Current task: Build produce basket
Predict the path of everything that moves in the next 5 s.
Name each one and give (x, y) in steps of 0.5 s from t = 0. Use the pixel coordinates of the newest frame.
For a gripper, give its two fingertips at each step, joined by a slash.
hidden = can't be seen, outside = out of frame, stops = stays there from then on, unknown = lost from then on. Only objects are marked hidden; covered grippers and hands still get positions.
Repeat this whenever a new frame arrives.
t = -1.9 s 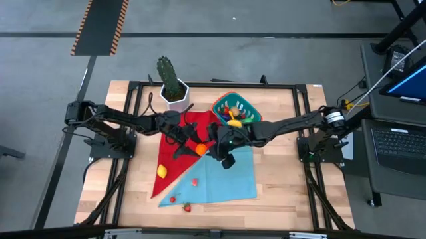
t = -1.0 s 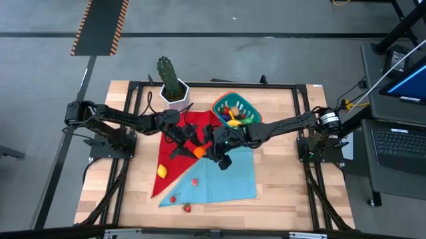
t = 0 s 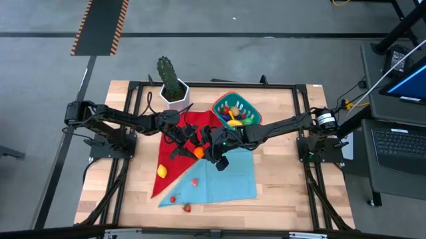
orange toy pepper: (199, 152) (199, 153) (198, 151) (199, 149) (201, 143) (204, 137) (213, 132) (231, 125) (242, 118) (243, 113) (236, 110)
robot's left gripper: (204, 150)/(198, 158) (204, 150)/(199, 158) (205, 148)/(199, 157) (205, 146)/(199, 156) (203, 140)/(197, 151) (198, 134)/(193, 147) (195, 130)/(192, 143) (188, 123)/(187, 137) (186, 114)/(188, 128) stops
robot's right gripper: (200, 157)/(195, 147) (200, 156)/(196, 149) (199, 155)/(196, 148) (200, 154)/(197, 147) (203, 153)/(201, 145) (204, 140)/(202, 133) (211, 137)/(210, 130) (228, 132)/(228, 125) (241, 117)/(244, 111) (240, 117)/(243, 110) (234, 113)/(237, 107)

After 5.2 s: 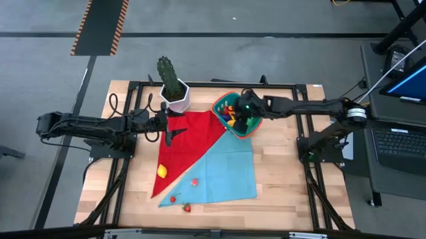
robot's left gripper: (186, 115)/(188, 128) (186, 115)/(188, 128) (186, 115)/(188, 128) (186, 115)/(188, 128) (186, 115)/(188, 128) (186, 116)/(188, 129) (183, 117)/(185, 131) (172, 134)/(170, 148) (167, 138)/(166, 151) (163, 152)/(163, 165) (167, 167)/(168, 181)
robot's right gripper: (232, 115)/(235, 108) (231, 115)/(233, 109) (235, 116)/(237, 110) (234, 116)/(236, 111) (233, 117)/(236, 111) (234, 118)/(237, 110) (232, 114)/(235, 105) (236, 125)/(239, 115) (236, 127)/(239, 117) (236, 127)/(239, 117) (235, 131)/(238, 121)

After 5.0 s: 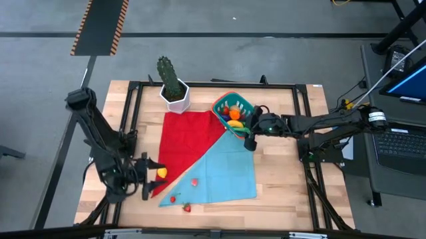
robot's left gripper: (167, 167)/(168, 181) (170, 175)/(175, 187) (153, 174)/(164, 179) (156, 173)/(168, 178) (155, 171)/(167, 175) (157, 167)/(170, 169) (155, 170)/(168, 171) stops
robot's right gripper: (235, 131)/(238, 121) (236, 139)/(237, 129) stops

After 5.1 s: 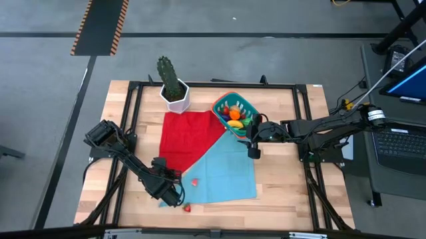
yellow lemon: hidden hidden (176, 166) (180, 163) (189, 170) (202, 172) (215, 171) (222, 162) (224, 148) (227, 132) (230, 115)
robot's left gripper: (159, 171)/(168, 171) (158, 172)/(166, 173) (169, 167)/(177, 169) (178, 161)/(184, 167) (186, 165)/(192, 173) (198, 165)/(203, 174) (216, 169)/(218, 179) (220, 160)/(221, 170) (227, 135)/(228, 143) (226, 118)/(228, 125) (230, 113)/(233, 121)
robot's right gripper: (238, 141)/(239, 130) (238, 141)/(240, 131) (238, 141)/(239, 130) (244, 143)/(245, 132) (252, 151)/(250, 140) (253, 155)/(251, 144) (256, 163)/(252, 152) (257, 165)/(253, 154) (252, 152)/(251, 141) (250, 142)/(251, 131) (250, 134)/(252, 124)

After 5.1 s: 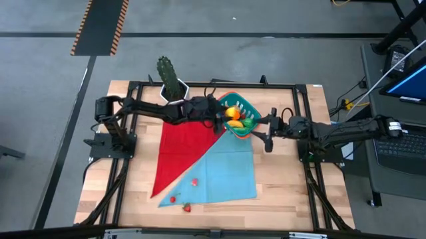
robot's left gripper: (230, 110)/(232, 117) (230, 105)/(232, 112) (234, 104)/(235, 111) (232, 101)/(233, 108) (232, 99)/(235, 109) (229, 106)/(230, 117) (205, 128)/(206, 140) (199, 149)/(197, 162) (195, 157)/(192, 169) (191, 167)/(187, 178) (191, 175)/(187, 186)
robot's right gripper: (250, 132)/(252, 122) (250, 123)/(253, 113) (250, 122)/(253, 112) (250, 122)/(253, 112) (250, 122)/(253, 112) (250, 124)/(253, 114) (247, 127)/(249, 117) (246, 127)/(248, 118) (245, 131)/(247, 122) (244, 134)/(246, 125) (244, 141)/(245, 131)

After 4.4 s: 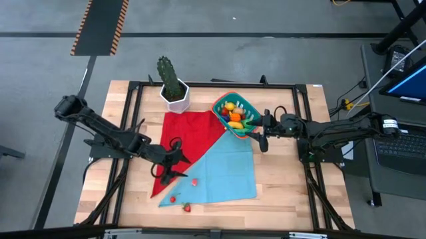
robot's left gripper: (191, 164)/(188, 176) (191, 174)/(187, 185) (195, 178)/(192, 189) (196, 178)/(192, 189) (195, 177)/(193, 187) (196, 177)/(194, 186) (196, 178)/(194, 187) (196, 179)/(194, 186) (194, 179)/(193, 182) (192, 176)/(192, 179) (181, 154)/(181, 157)
robot's right gripper: (245, 133)/(246, 124) (244, 140)/(245, 130) (244, 142)/(245, 132) (245, 143)/(245, 133) (245, 147)/(245, 137) (245, 147)/(245, 137) (245, 148)/(245, 137) (245, 148)/(245, 137) (245, 148)/(245, 138) (245, 148)/(245, 138) (246, 153)/(245, 143)

